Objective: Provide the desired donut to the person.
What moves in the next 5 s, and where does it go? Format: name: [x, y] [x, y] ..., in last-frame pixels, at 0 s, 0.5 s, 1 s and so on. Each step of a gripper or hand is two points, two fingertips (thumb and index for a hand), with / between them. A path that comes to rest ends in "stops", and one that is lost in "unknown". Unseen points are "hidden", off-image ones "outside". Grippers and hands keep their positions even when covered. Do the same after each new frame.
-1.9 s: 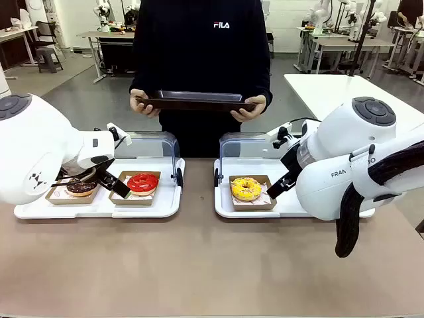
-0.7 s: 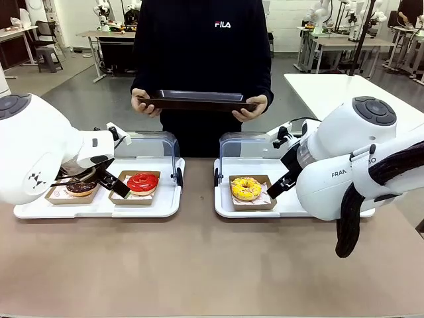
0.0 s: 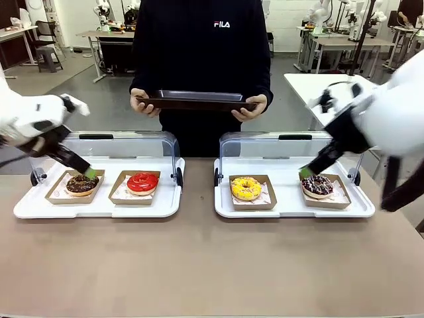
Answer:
dark serving tray: [197, 101] [196, 101] [196, 101] [196, 101] [196, 101] [196, 101] [197, 100] [203, 95] [185, 94] [178, 91] [191, 93]
hand on the left: [148, 98]/[142, 106] [147, 98]/[141, 106] [147, 98]/[141, 106] [148, 97]/[142, 105] [148, 97]/[142, 105] [148, 97]/[142, 105] [139, 98]/[131, 104] [91, 106]/[72, 99] [91, 121]/[69, 133] [88, 120]/[70, 133] [91, 121]/[69, 133]
hand on the right: [246, 101]/[240, 109] [245, 100]/[240, 109] [245, 100]/[240, 109] [245, 99]/[240, 108] [245, 99]/[240, 107] [246, 99]/[240, 107] [247, 99]/[241, 107] [250, 96]/[244, 105] [233, 98]/[225, 107] [227, 93]/[219, 102] [239, 92]/[233, 101]
robot's left gripper: [92, 176]/[71, 164] [49, 164]/[31, 152] [28, 165]/[15, 154] [23, 165]/[11, 154] stops
robot's right gripper: [322, 157]/[304, 174] [382, 150]/[372, 169] [394, 154]/[388, 173] [391, 151]/[387, 171] [390, 144]/[387, 166] [388, 137]/[385, 159] stops

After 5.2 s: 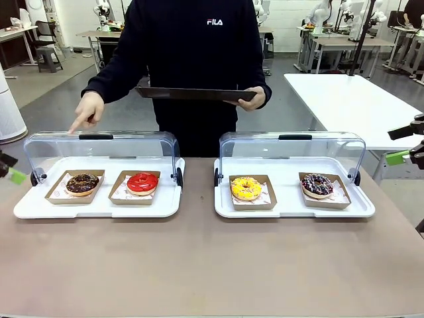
chocolate donut in cardboard box: [76, 187] [76, 187] [76, 187] [76, 187] [76, 187] [75, 186] [73, 184] [60, 178] [28, 168] [3, 154] [4, 158]
hand on the left: [93, 122]/[69, 133] [93, 122]/[69, 133] [93, 122]/[70, 133] [93, 122]/[70, 133] [93, 122]/[70, 133] [93, 122]/[70, 133] [94, 122]/[70, 133] [95, 120]/[72, 130] [109, 108]/[93, 115] [150, 89]/[141, 97] [151, 92]/[142, 100]
hand on the right: [244, 91]/[238, 100] [246, 91]/[240, 100] [248, 91]/[242, 101] [249, 92]/[243, 101] [249, 92]/[243, 101] [250, 92]/[244, 101] [250, 93]/[244, 102] [250, 93]/[244, 102] [248, 94]/[242, 103] [242, 99]/[235, 111] [244, 91]/[242, 109]
robot's left gripper: [23, 179]/[16, 164] [31, 205]/[36, 182] [44, 212]/[52, 188] [50, 209]/[57, 185] [55, 200]/[55, 198] [55, 202]/[55, 199] [56, 202]/[56, 201] [40, 190]/[40, 190] outside outside outside

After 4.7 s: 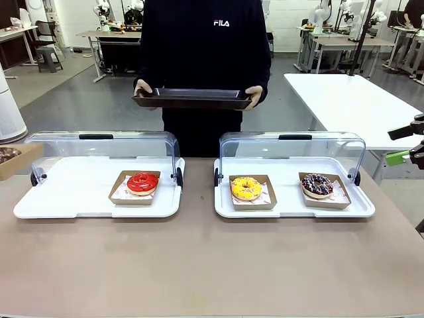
chocolate donut in cardboard box: [4, 161] [4, 156] [4, 156] [4, 156] [4, 156] [12, 142] [37, 123] [126, 97] [160, 108] [166, 117] [163, 121]
dark serving tray: [192, 99] [193, 99] [192, 101] [193, 120] stops
hand on the left: [151, 92]/[142, 99] [151, 93]/[142, 100] [150, 93]/[141, 101] [131, 113]/[132, 124] [130, 113]/[133, 125] [127, 113]/[132, 125] stops
hand on the right: [246, 91]/[241, 109] [242, 91]/[242, 109] [247, 95]/[245, 111] [257, 112]/[256, 122] [260, 117]/[256, 125] stops
robot's left gripper: outside outside outside outside outside outside outside [106, 107]/[106, 107] [146, 120]/[146, 120] [148, 126]/[150, 120] [144, 131]/[149, 113]

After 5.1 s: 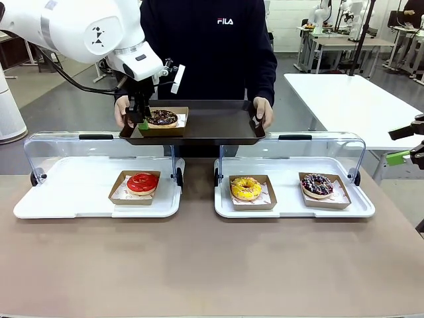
chocolate donut in cardboard box: [163, 121] [164, 121] [165, 114] [167, 107] [168, 106] [169, 106] [170, 106] [169, 106] [168, 106] [168, 105] [161, 103]
dark serving tray: [193, 123] [193, 122] [194, 116] [195, 110] [195, 109] [195, 109] [195, 109] [194, 109] [193, 109] [191, 109] [183, 106]
hand on the left: [124, 113]/[131, 125] [125, 113]/[131, 125] [132, 108]/[135, 119] [139, 103]/[138, 113] [141, 103]/[138, 111] [142, 103]/[137, 111] [143, 104]/[136, 111] [143, 104]/[135, 110] [143, 104]/[134, 109] [142, 103]/[134, 108] [136, 101]/[129, 105]
hand on the right: [259, 118]/[256, 125] [258, 117]/[256, 125] [255, 112]/[253, 120] [251, 107]/[251, 116] [249, 108]/[252, 115] [248, 110]/[253, 115] [246, 112]/[255, 115] [245, 112]/[254, 115] [244, 112]/[253, 115] [243, 113]/[252, 115] [245, 115]/[250, 127]
robot's left gripper: [145, 128]/[148, 118] [139, 130]/[145, 110] [136, 128]/[142, 107] [136, 129]/[143, 108] [136, 129]/[143, 108] [86, 135]/[93, 120] [13, 152]/[22, 135] [8, 155]/[10, 136] stops

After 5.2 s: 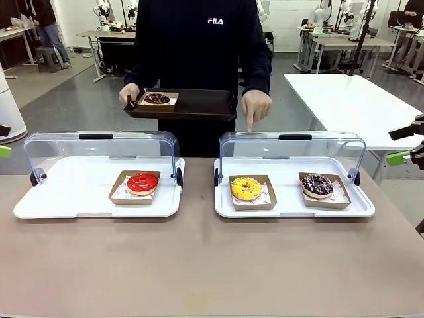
robot's right gripper: [390, 138]/[387, 160] [390, 138]/[387, 160] [390, 138]/[387, 160] [389, 137]/[386, 160] [299, 156]/[300, 185] [278, 179]/[283, 205] [271, 179]/[275, 205] [267, 181]/[273, 206] [268, 196]/[269, 199] [267, 199]/[268, 201] [269, 202]/[269, 203]

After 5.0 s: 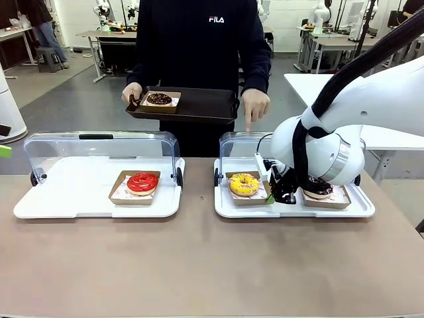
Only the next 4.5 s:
chocolate donut in cardboard box: [160, 102] [161, 103] [162, 103] [163, 103] [163, 104] [164, 106] [164, 117] [163, 122] stops
yellow donut in cardboard box: [249, 188] [256, 177] [282, 168] [308, 160] [307, 161] [307, 162] [307, 162] [307, 162] [273, 136] [231, 104]
dark serving tray: [183, 105] [183, 106] [184, 106] [185, 107] [185, 107] [187, 109] [193, 119] [191, 123] stops
hand on the left: [136, 99]/[129, 104] [137, 99]/[130, 104] [138, 99]/[131, 104] [139, 99]/[131, 105] [140, 100]/[132, 105] [138, 101]/[132, 108] [129, 105]/[132, 121] [125, 111]/[130, 125] stops
hand on the right: [244, 115]/[248, 132] [244, 115]/[250, 131] [245, 114]/[250, 128] [246, 113]/[249, 125] [242, 109]/[245, 121] [242, 108]/[244, 118] [258, 113]/[256, 123] stops
robot's right gripper: [269, 202]/[269, 203] [275, 193]/[276, 193] [324, 195]/[325, 195] [346, 179]/[346, 180] [345, 180]/[345, 181] [345, 180]/[346, 181] [345, 180]/[346, 181] [346, 180]/[346, 181] [345, 180]/[346, 181] [270, 117]/[270, 117]

